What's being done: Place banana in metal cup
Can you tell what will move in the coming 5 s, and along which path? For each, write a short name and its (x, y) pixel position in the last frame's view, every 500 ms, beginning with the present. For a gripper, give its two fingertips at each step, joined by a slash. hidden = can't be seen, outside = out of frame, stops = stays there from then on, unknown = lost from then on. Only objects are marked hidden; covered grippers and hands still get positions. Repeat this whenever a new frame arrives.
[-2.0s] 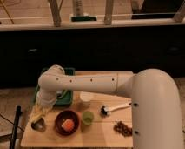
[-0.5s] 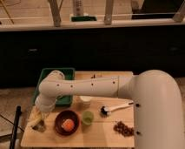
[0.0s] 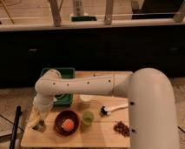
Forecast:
yellow banana: (36, 121) (33, 122) (32, 123) (32, 123) (32, 124) (32, 125) stops
robot's right gripper: (38, 120)/(37, 119) (36, 121)/(35, 120) (33, 122)/(32, 122) (34, 123)/(33, 123) (40, 126)/(28, 123) (45, 128)/(23, 122) (45, 129)/(22, 123) (45, 128)/(23, 122) (45, 128)/(23, 122) (45, 127)/(23, 121) (46, 126)/(23, 120)

